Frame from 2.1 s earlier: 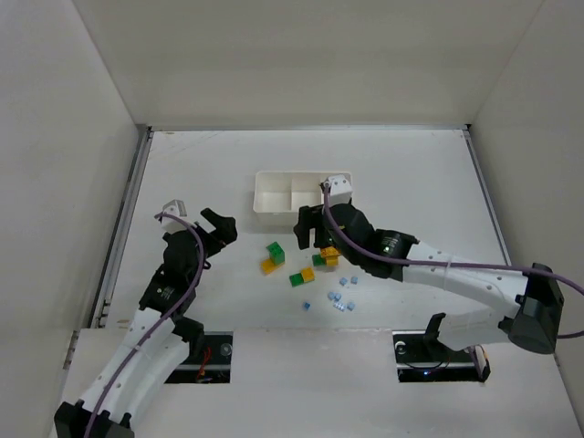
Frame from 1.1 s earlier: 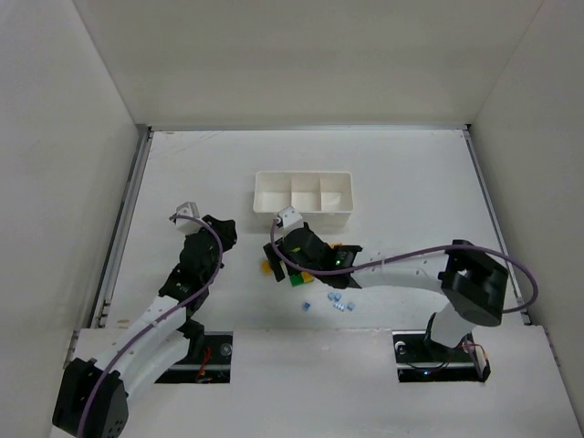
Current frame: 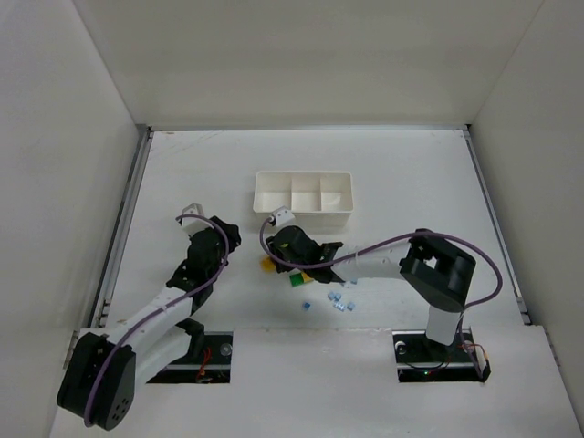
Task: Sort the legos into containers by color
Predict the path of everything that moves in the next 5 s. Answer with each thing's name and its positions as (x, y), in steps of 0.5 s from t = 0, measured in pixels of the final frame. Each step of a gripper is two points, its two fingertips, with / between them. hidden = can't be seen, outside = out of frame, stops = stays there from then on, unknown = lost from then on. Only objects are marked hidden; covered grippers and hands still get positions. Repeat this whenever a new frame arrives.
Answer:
rounded yellow brick: (268, 264) (281, 244) (306, 223) (309, 220) (308, 208) (308, 195) (310, 197) (313, 207) (313, 207) hidden hidden
green brick: hidden hidden (317, 217) (321, 216) (327, 213) (332, 209) (335, 208) (330, 209) (313, 209) (292, 204) (287, 204)
green brick: hidden hidden (321, 208) (326, 208) (333, 205) (340, 201) (342, 200) (337, 201) (322, 200) (301, 194) (295, 195)
green brick: hidden hidden (321, 212) (326, 212) (333, 208) (339, 205) (342, 204) (337, 205) (322, 205) (301, 199) (295, 199)
robot's left gripper: (225, 230)/(235, 225) (252, 217)/(267, 213) (281, 228)/(297, 226) (296, 223)/(309, 221) (294, 218)/(301, 216) (293, 196)/(301, 194) (293, 190)/(306, 187) (292, 200)/(307, 193) (283, 203)/(285, 195) (285, 212)/(282, 193) (290, 213)/(286, 195)
robot's right gripper: (273, 257)/(282, 252) (288, 231)/(298, 227) (315, 223)/(324, 221) (314, 222)/(323, 220) (325, 217)/(333, 216) (328, 212)/(337, 212) (328, 212)/(336, 212) (325, 212)/(333, 211) (305, 216)/(311, 214) (286, 207)/(292, 203) (281, 209)/(287, 205)

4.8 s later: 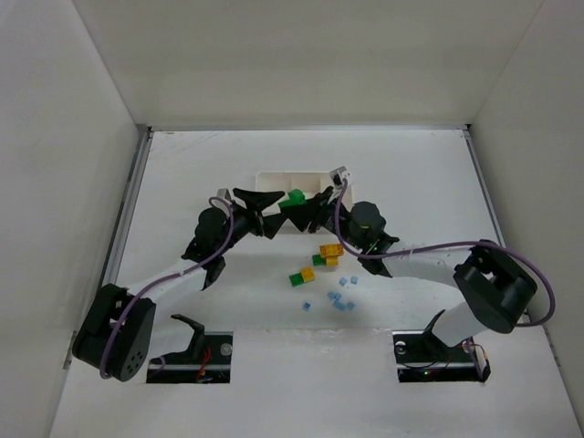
green brick: (287, 204) (287, 204) (289, 206) (292, 207) (283, 212) (283, 218) (284, 221) (285, 220) (287, 219) (301, 211) (326, 199)
green brick: (297, 194) (294, 195) (296, 197) (298, 199) (291, 203) (291, 209) (292, 211) (293, 210) (293, 210) (275, 205) (277, 210)
green brick: (297, 199) (294, 200) (295, 201) (297, 203) (290, 208) (288, 214) (288, 215) (289, 214) (287, 213) (269, 207) (271, 210)
robot's left gripper: (288, 212)/(284, 193) (292, 212)/(289, 196) (294, 209)/(291, 197) (295, 209)/(292, 199) (283, 210)/(282, 201) (282, 219)/(283, 210) (283, 220)/(284, 211) (283, 221)/(284, 211) (285, 221)/(286, 212) (266, 210)/(267, 202) (276, 217)/(278, 210)
robot's right gripper: (282, 208)/(288, 204) (280, 208)/(286, 204) (283, 208)/(290, 203) (281, 210)/(292, 202) (279, 217)/(298, 206) (283, 218)/(298, 209) (287, 217)/(294, 213) (288, 216)/(295, 212) (289, 215)/(296, 211) (301, 208)/(307, 205) (324, 197)/(333, 196)

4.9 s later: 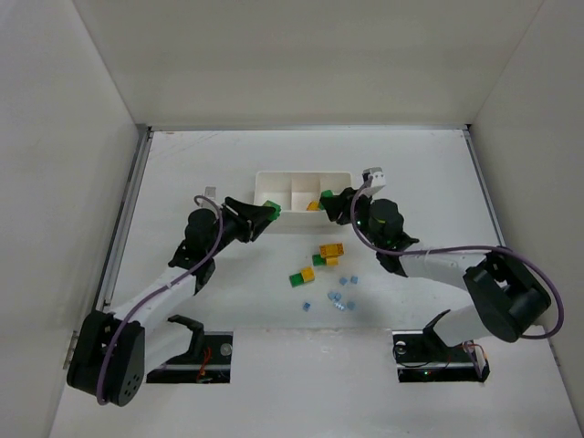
green brick: (326, 199) hidden hidden hidden hidden hidden hidden (332, 211) stops
green brick: (275, 210) (286, 212) (297, 214) (303, 214) (304, 213) stops
green brick: (269, 210) (281, 211) (292, 213) (297, 213) (298, 211) (299, 211) (301, 211) stops
robot's left gripper: (272, 216)/(274, 209) (288, 220)/(292, 213) (293, 220)/(296, 213) (298, 221)/(301, 214) (299, 221)/(302, 214) (300, 220)/(304, 212) (300, 221)/(304, 211) (297, 218)/(301, 209) stops
robot's right gripper: (321, 198)/(330, 197) (337, 184)/(347, 184) (315, 203)/(333, 198) (294, 229)/(309, 220) (297, 222)/(306, 217) (300, 220)/(307, 216) (302, 221)/(308, 217) (305, 219)/(312, 216) (304, 223)/(311, 219) stops

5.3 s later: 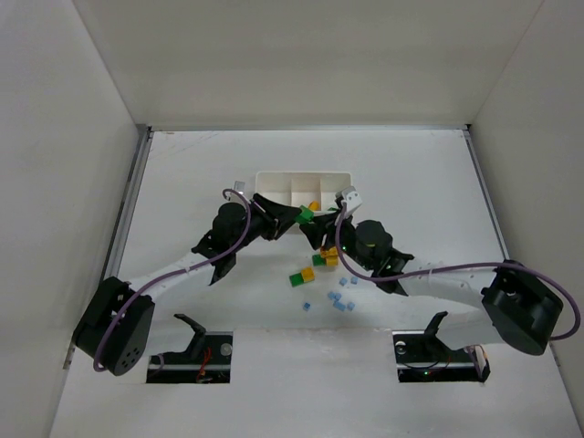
green brick: (308, 214) (307, 214) (321, 206) hidden (335, 197) stops
green brick: (302, 214) (301, 214) (290, 205) (300, 207) (313, 202) (329, 194) stops
flat green brick: (298, 279) (298, 279) (298, 279) (298, 279) (298, 279) (298, 279) (298, 279) (298, 279) (297, 279) (294, 272) (291, 250)
square yellow brick: (308, 274) (308, 274) (308, 274) (308, 274) (308, 274) (308, 274) (308, 274) (308, 274) hidden hidden (301, 246)
robot's left gripper: (297, 217)/(300, 210) (295, 215)/(298, 209) (287, 208)/(289, 202) (296, 211)/(299, 205) (306, 201)/(311, 195) (322, 192)/(333, 186) (307, 199)/(321, 193) (274, 223)/(289, 219) (261, 236)/(276, 231) (259, 247)/(272, 243) (273, 249)/(285, 246)
robot's right gripper: (300, 225)/(311, 218) (303, 222)/(310, 218) (319, 210)/(326, 207) (327, 193)/(340, 191) (349, 187)/(361, 188) (352, 214)/(369, 215) (321, 260)/(330, 257) (301, 280)/(317, 274) (300, 276)/(316, 271) (301, 274)/(311, 271) (297, 248)/(307, 245)

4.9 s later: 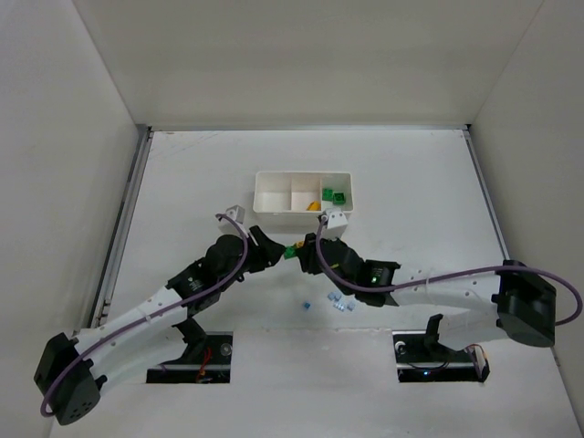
flat green brick: (291, 251) (291, 247) (282, 239) (281, 238) (295, 222) (325, 188) (329, 192) (329, 200) (328, 205) stops
square yellow brick: (301, 246) (301, 243) (320, 210) (307, 195) (298, 193) hidden hidden hidden (297, 193) stops
robot's left gripper: (271, 249)/(283, 246) (283, 245)/(287, 244) (270, 238)/(274, 236) (269, 238)/(273, 236) (283, 221)/(288, 219) (317, 186)/(322, 185) (322, 185)/(335, 183) (292, 213)/(305, 211) (281, 234)/(292, 232) (282, 240)/(292, 238) (277, 242)/(287, 240)
robot's right gripper: (297, 249)/(307, 247) (296, 246)/(306, 243) (316, 213)/(324, 213) (305, 191)/(319, 192) (339, 192)/(342, 193) (362, 203)/(370, 205) (361, 202)/(370, 204) (323, 238)/(350, 234) (319, 255)/(346, 249) (315, 254)/(337, 250) (317, 254)/(343, 250)

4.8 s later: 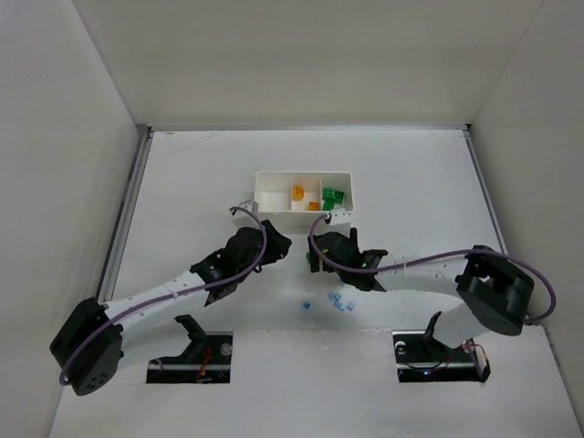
flat green brick: (314, 257) (317, 258) hidden hidden hidden hidden (315, 239) (309, 241) (314, 233) (323, 216) (334, 195)
large yellow brick stack: hidden hidden (323, 237) (323, 238) hidden hidden (328, 232) (323, 233) (340, 224) (356, 221) (358, 233)
robot's left gripper: (280, 242)/(289, 240) (277, 243)/(286, 240) (278, 243)/(287, 240) (279, 244)/(288, 242) (274, 247)/(282, 244) (276, 250)/(284, 247) (287, 242)/(297, 237) (298, 238)/(303, 234) (301, 235)/(304, 233) (317, 204)/(320, 202) (327, 184)/(332, 182)
robot's right gripper: (314, 256)/(339, 251) (319, 256)/(342, 253) (321, 256)/(331, 255) (309, 258)/(337, 256) (313, 239)/(338, 243) (319, 239)/(334, 241) (317, 238)/(331, 238) (310, 240)/(324, 239) (320, 233)/(332, 233) (343, 231)/(355, 232) (347, 239)/(359, 240)

